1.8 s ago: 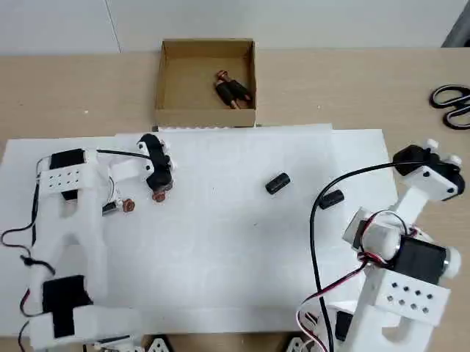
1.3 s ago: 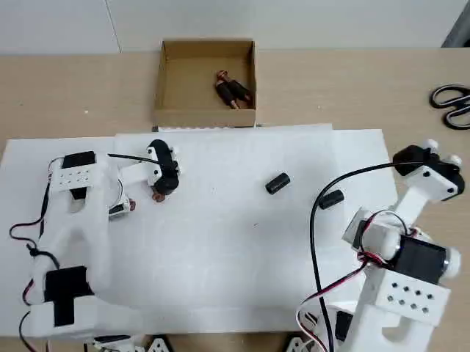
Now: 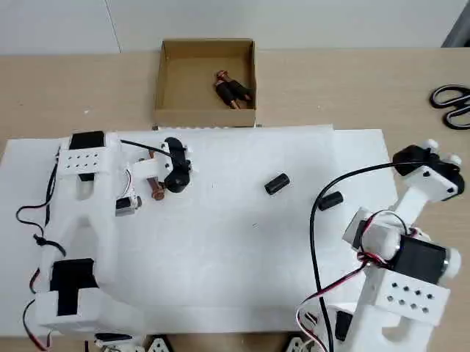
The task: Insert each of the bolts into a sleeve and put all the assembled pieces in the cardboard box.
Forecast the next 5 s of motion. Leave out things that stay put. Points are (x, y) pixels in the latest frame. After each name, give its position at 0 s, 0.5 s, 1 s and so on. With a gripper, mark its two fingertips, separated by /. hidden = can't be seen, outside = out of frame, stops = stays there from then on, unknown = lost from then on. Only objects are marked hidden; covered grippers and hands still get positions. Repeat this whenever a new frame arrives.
copper bolt: (123, 201) hidden (166, 191) (163, 178) (145, 169) (115, 194) (119, 189) (165, 184) (199, 193) (208, 198) (213, 202)
black sleeve: hidden hidden hidden hidden (322, 210) (314, 224) (275, 216) (241, 222) (234, 224) stops
left gripper: (128, 197)/(128, 206) (141, 170)/(147, 176) (164, 165)/(175, 169) (154, 155)/(168, 156) (126, 145)/(144, 142) (91, 183)/(110, 176) (96, 182)/(115, 174) (143, 175)/(162, 168) (178, 181)/(197, 176) (188, 185)/(207, 182) (193, 187)/(212, 184)
right gripper: (369, 233)/(384, 243) (369, 233)/(384, 243) (368, 229)/(384, 235) (339, 213)/(358, 214) (308, 208)/(333, 205) (301, 214)/(322, 214) (265, 218)/(284, 211) (233, 227)/(250, 216) (226, 230)/(243, 218) stops

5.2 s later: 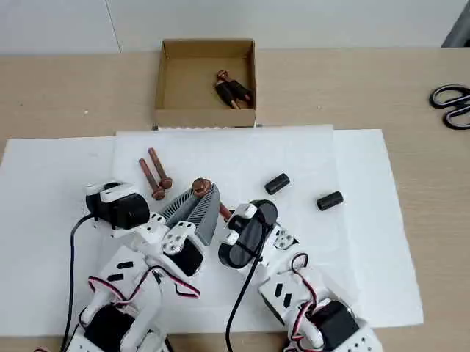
copper bolt: (214, 203) (214, 202) (215, 204) (223, 219) (233, 228) (241, 228) (248, 222) (280, 207) hidden (300, 121) (272, 82)
black sleeve: (234, 222) (231, 224) (230, 224) hidden hidden hidden hidden hidden hidden (300, 120) (271, 82)
left gripper: (195, 188)/(214, 185) (196, 186)/(215, 183) (197, 186)/(216, 184) (205, 202)/(223, 203) (211, 211)/(230, 219) (206, 205)/(231, 230) (187, 190)/(217, 199) (140, 193)/(150, 195) (134, 195)/(142, 197) stops
right gripper: (226, 228)/(243, 216) (223, 230)/(240, 219) (222, 231)/(239, 219) (221, 231)/(238, 220) (223, 230)/(240, 219) (228, 228)/(245, 216) (236, 222)/(253, 210) (267, 205)/(286, 197) (302, 197)/(322, 195) (292, 141)/(312, 139) (261, 84)/(280, 80)

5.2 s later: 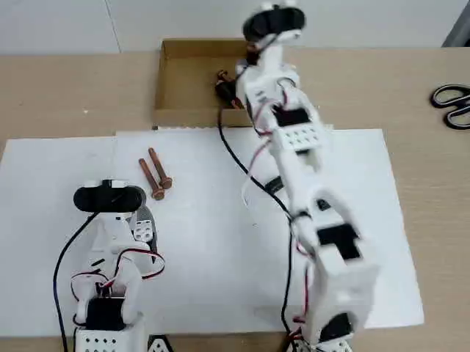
copper bolt: (253, 56) (228, 56) (200, 71) (177, 81) (169, 81) stops
black sleeve: (253, 57) (227, 58) (198, 79) (175, 93) (167, 92) stops
left gripper: (134, 195)/(143, 197) (134, 195)/(143, 197) (134, 195)/(143, 197) (134, 195)/(143, 197) (134, 195)/(143, 197) (134, 195)/(143, 197) (144, 192)/(153, 195) (151, 191)/(159, 193) stops
right gripper: (244, 62)/(261, 56) (219, 62)/(236, 57) (208, 49)/(232, 56) (217, 56)/(248, 63) (231, 79)/(263, 80) (244, 110)/(276, 110) (257, 156)/(290, 156) (261, 174)/(291, 178) (262, 171)/(288, 182) (265, 169)/(289, 187) (269, 173)/(286, 190)

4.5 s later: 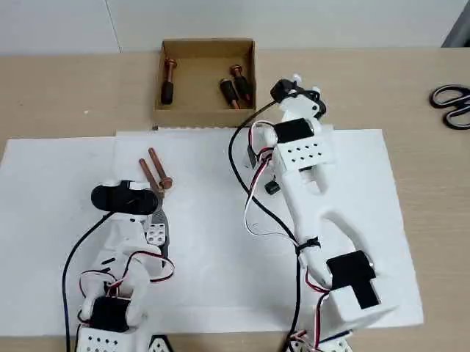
black sleeve: (277, 183) (277, 184) (277, 185) (283, 186) (288, 188) (323, 212) (345, 240) (363, 246) hidden hidden hidden
left gripper: (151, 191)/(159, 193) (150, 191)/(159, 193) (149, 191)/(158, 193) (150, 191)/(159, 193) (150, 191)/(159, 193) (144, 188)/(155, 189) (135, 166)/(153, 162) (136, 161)/(160, 144) (132, 183)/(159, 166) (135, 184)/(159, 170) (137, 185)/(159, 174)
right gripper: (265, 169)/(289, 187) (269, 173)/(286, 190) (272, 177)/(283, 193) (278, 178)/(289, 194) (283, 180)/(294, 196) (317, 204)/(328, 220) (340, 232)/(351, 247) (360, 239)/(372, 255) (372, 245)/(385, 259) stops

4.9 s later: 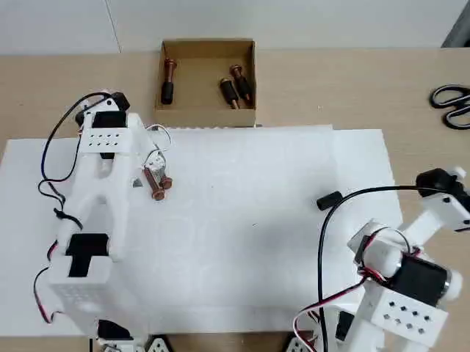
left gripper: (137, 185)/(159, 174) (138, 184)/(157, 174) (139, 182)/(154, 174) (140, 181)/(151, 175) (142, 184)/(152, 176) (151, 187)/(158, 180) (147, 172)/(190, 139) (132, 154)/(179, 139) (121, 150)/(146, 154) (122, 148)/(132, 172) (140, 157)/(140, 185)

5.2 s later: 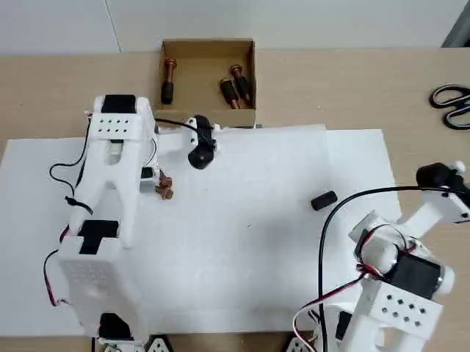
copper bolt: (151, 187) (151, 187) (157, 183) (156, 185) (154, 187) (152, 177) hidden (154, 125) (149, 155) (146, 190) (159, 212)
copper bolt: (158, 169) (158, 169) (163, 162) stops
black sleeve: hidden hidden hidden hidden hidden hidden (355, 207) (318, 201) (275, 201) (235, 207) (203, 232)
left gripper: (150, 162)/(148, 191) (152, 170)/(150, 201) (159, 172)/(157, 194) (161, 177)/(160, 195) (163, 180)/(162, 194) (163, 172)/(163, 181) (155, 140)/(161, 148) (146, 111)/(160, 115) (134, 138)/(151, 136) (125, 176)/(145, 170) (140, 200)/(160, 194)
right gripper: (372, 234)/(384, 248) (372, 234)/(384, 248) (372, 234)/(384, 248) (372, 234)/(384, 248) (372, 234)/(384, 248) (373, 232)/(386, 245) (350, 211)/(368, 219) (307, 205)/(328, 203) (264, 207)/(285, 200) (224, 214)/(245, 203) (194, 238)/(211, 226)

